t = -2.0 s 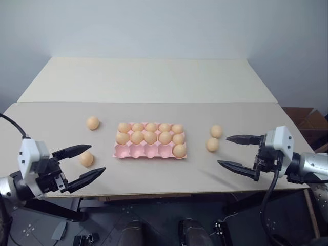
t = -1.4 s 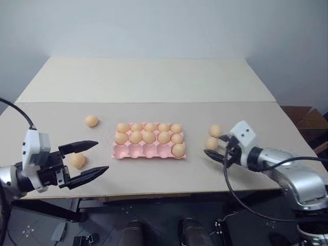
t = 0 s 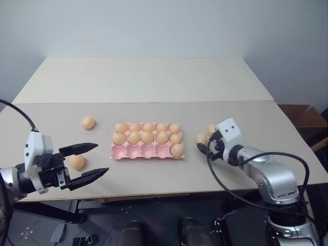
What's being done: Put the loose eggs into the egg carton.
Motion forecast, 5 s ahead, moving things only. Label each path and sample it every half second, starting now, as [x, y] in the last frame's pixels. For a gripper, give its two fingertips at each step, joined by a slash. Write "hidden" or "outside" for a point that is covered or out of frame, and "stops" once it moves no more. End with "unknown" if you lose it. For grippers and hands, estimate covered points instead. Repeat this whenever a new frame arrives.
beige egg: [202, 139] [198, 134] [193, 125] [174, 133] [165, 148] [161, 150] stops
beige egg: [213, 130] hidden hidden hidden [215, 131] [213, 130] [214, 130] [204, 120] [174, 128] [158, 141] [147, 150]
left gripper: [98, 145]/[109, 169] [97, 145]/[108, 168] [95, 145]/[106, 168] [92, 144]/[103, 167] [88, 145]/[99, 167] [80, 147]/[91, 168] [85, 137]/[96, 159] [87, 139]/[98, 162] [87, 142]/[98, 164] [84, 143]/[96, 164] [78, 146]/[91, 165]
right gripper: [210, 136]/[197, 144] [204, 130]/[190, 137] [198, 123]/[184, 130] [193, 123]/[178, 134] [206, 125]/[190, 140] [230, 136]/[216, 153] [223, 127]/[209, 136] [210, 117]/[195, 123] [187, 119]/[173, 127] [186, 117]/[172, 131] [202, 125]/[188, 143]

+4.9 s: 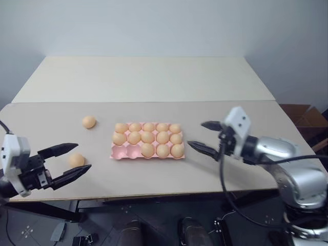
beige egg: [76, 161] [76, 161] [75, 161] [74, 160] [101, 155] [128, 150] [134, 149] stops
beige egg: [89, 122] [89, 122] [89, 122] [89, 122] hidden hidden [90, 122] [91, 122] [92, 121] [92, 120] [105, 124]
left gripper: [78, 145]/[92, 165] [74, 150]/[89, 164] [69, 156]/[86, 162] [65, 159]/[82, 160] [87, 145]/[104, 152] [110, 132]/[126, 145] [93, 124]/[112, 136] [80, 118]/[102, 125] [73, 113]/[96, 114] [84, 120]/[99, 122] [102, 121]/[111, 127]
right gripper: [201, 124]/[187, 142] [204, 127]/[192, 146] [208, 130]/[196, 150] [211, 131]/[200, 152] [211, 130]/[199, 151] [211, 129]/[198, 149] [211, 128]/[198, 149] [211, 127]/[200, 148] [211, 126]/[200, 147] [211, 126]/[199, 147] [214, 129]/[200, 149]

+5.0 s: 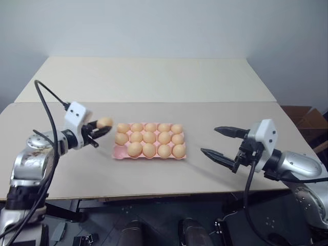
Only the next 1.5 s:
beige egg: [105, 124] [114, 142] [118, 149] [120, 148]
left gripper: [102, 121]/[111, 127] [106, 130]/[119, 141] [85, 134]/[101, 149] [58, 157]/[74, 173]
right gripper: [214, 129]/[200, 149] [214, 127]/[200, 148] [214, 127]/[200, 148] [219, 137]/[210, 159]

